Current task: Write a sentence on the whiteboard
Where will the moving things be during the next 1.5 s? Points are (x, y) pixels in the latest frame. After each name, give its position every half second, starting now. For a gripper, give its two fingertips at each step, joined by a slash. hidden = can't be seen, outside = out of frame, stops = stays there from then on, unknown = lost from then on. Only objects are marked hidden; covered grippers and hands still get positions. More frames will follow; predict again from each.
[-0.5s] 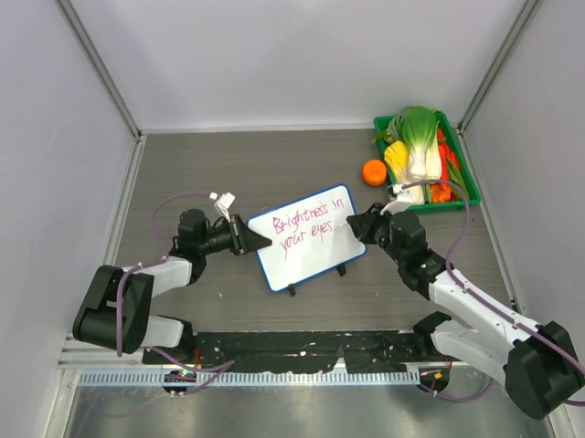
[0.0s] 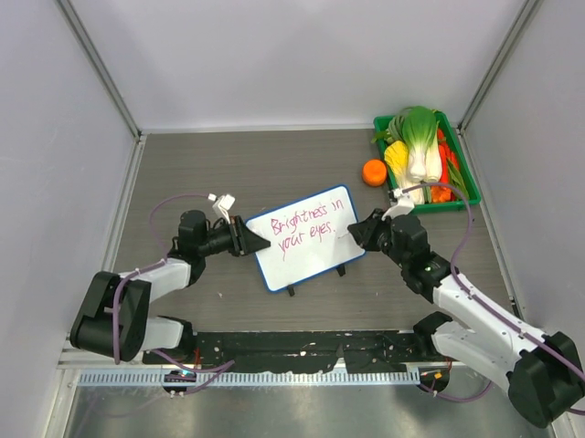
white marker with pink cap: (362, 227) (364, 259) (359, 264) (355, 269)
robot's left gripper: (266, 242)/(270, 243) (240, 234)/(260, 235) (219, 219)/(243, 214) (210, 220)/(236, 212)
robot's right gripper: (351, 227)/(354, 227) (354, 261)/(357, 262) (353, 281)/(368, 289) (355, 238)/(377, 246)

